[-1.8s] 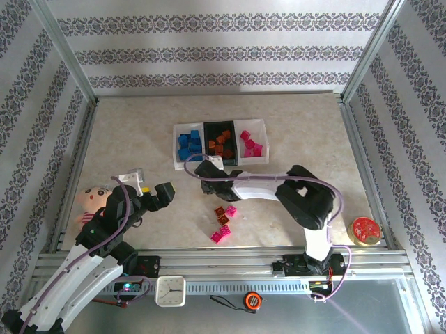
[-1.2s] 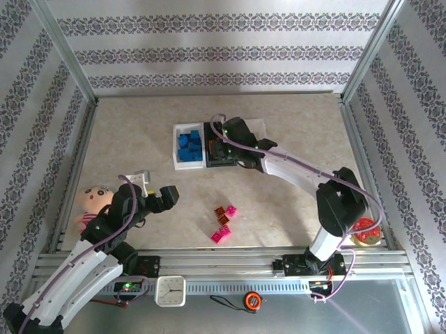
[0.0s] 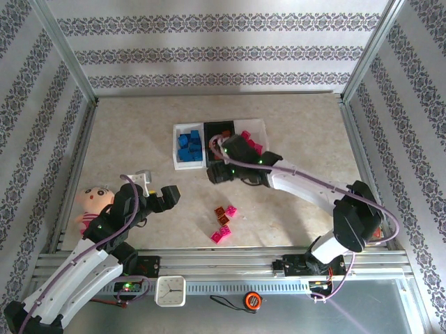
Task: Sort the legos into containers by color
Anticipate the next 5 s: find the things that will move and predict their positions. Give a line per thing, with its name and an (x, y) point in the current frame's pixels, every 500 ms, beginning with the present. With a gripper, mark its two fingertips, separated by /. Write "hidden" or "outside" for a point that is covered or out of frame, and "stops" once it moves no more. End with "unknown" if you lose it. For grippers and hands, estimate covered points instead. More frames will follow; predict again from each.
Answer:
orange lego brick: (220, 212) hidden hidden hidden hidden hidden hidden hidden (219, 145) stops
robot's left gripper: (156, 192)/(177, 189) (157, 193)/(177, 189) (157, 193)/(177, 189) (157, 194)/(177, 190) (157, 194)/(177, 190) (158, 196)/(179, 192) (168, 198)/(188, 196) (199, 219)/(216, 228) (212, 231)/(224, 242) (213, 237)/(218, 242) (209, 200)/(214, 203)
robot's right gripper: (212, 172)/(229, 167) (212, 209)/(227, 200) (213, 212)/(223, 205) (214, 212)/(221, 207) (210, 173)/(216, 170) (213, 138)/(219, 137) (210, 137)/(226, 135) (222, 144)/(239, 142) (237, 141)/(254, 140) (245, 139)/(263, 140) (257, 154)/(275, 156)

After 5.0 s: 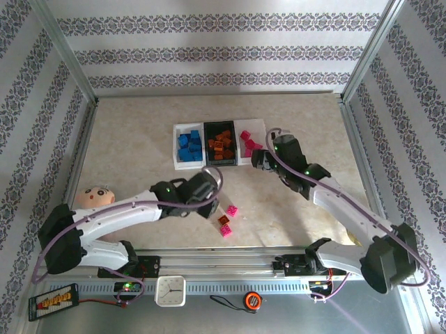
pink lego brick: (225, 230) (225, 230) (225, 230) (225, 230) (225, 230) hidden hidden hidden hidden hidden (247, 141)
robot's left gripper: (208, 201)/(214, 205) (238, 144)/(244, 146) (251, 131)/(260, 133) (243, 130)/(261, 132) (193, 159)/(215, 163) (163, 186)/(186, 187) (162, 187)/(184, 187) (162, 187)/(185, 187) (164, 189)/(187, 189) stops
robot's right gripper: (256, 154)/(275, 155) (263, 168)/(281, 170) (263, 174)/(282, 177) (250, 187)/(268, 186) (229, 229)/(244, 220) (218, 231)/(230, 223) (218, 233)/(223, 229) (235, 169)/(241, 168) (246, 143)/(252, 143) (242, 140)/(258, 139) (234, 161)/(254, 157)

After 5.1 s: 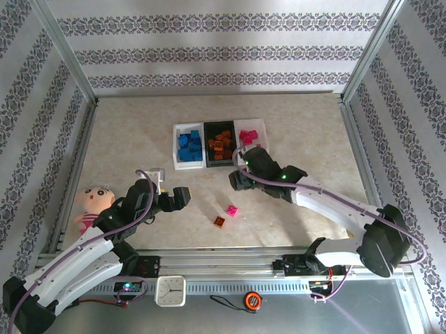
pink lego brick: (231, 210) hidden hidden hidden hidden hidden (243, 147) stops
orange lego brick: (219, 222) (219, 222) (210, 225) (205, 227) (205, 228) (205, 228) (205, 228) (205, 228) hidden hidden hidden
robot's left gripper: (165, 191)/(187, 191) (165, 193)/(187, 192) (165, 194)/(187, 193) (166, 195)/(188, 194) (167, 196)/(189, 195) (168, 196)/(189, 195) (167, 196)/(189, 195) (163, 192)/(185, 192) (155, 189)/(178, 188) stops
robot's right gripper: (234, 177)/(254, 171) (233, 217)/(248, 206) (228, 216)/(240, 206) (229, 207)/(235, 203) (245, 154)/(251, 153) (246, 137)/(254, 137) (242, 135)/(260, 135) (217, 176)/(235, 166) (203, 228)/(216, 212) (203, 233)/(213, 218) (207, 222)/(212, 216)

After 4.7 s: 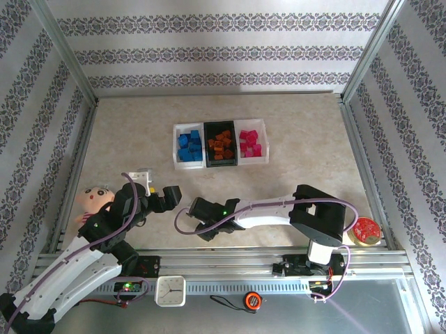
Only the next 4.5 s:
robot's left gripper: (155, 190)/(178, 189) (156, 190)/(179, 189) (158, 190)/(181, 188) (153, 188)/(177, 185) (144, 162)/(170, 160) (126, 160)/(151, 158) (131, 158)/(154, 158) (129, 156)/(153, 155) stops
robot's right gripper: (202, 231)/(210, 220) (214, 195)/(220, 191) (241, 134)/(248, 133) (236, 128)/(255, 128) (244, 131)/(269, 131) (258, 135)/(284, 136) (278, 138)/(304, 140) (299, 154)/(324, 157) (289, 153)/(313, 153) (289, 151)/(313, 151)

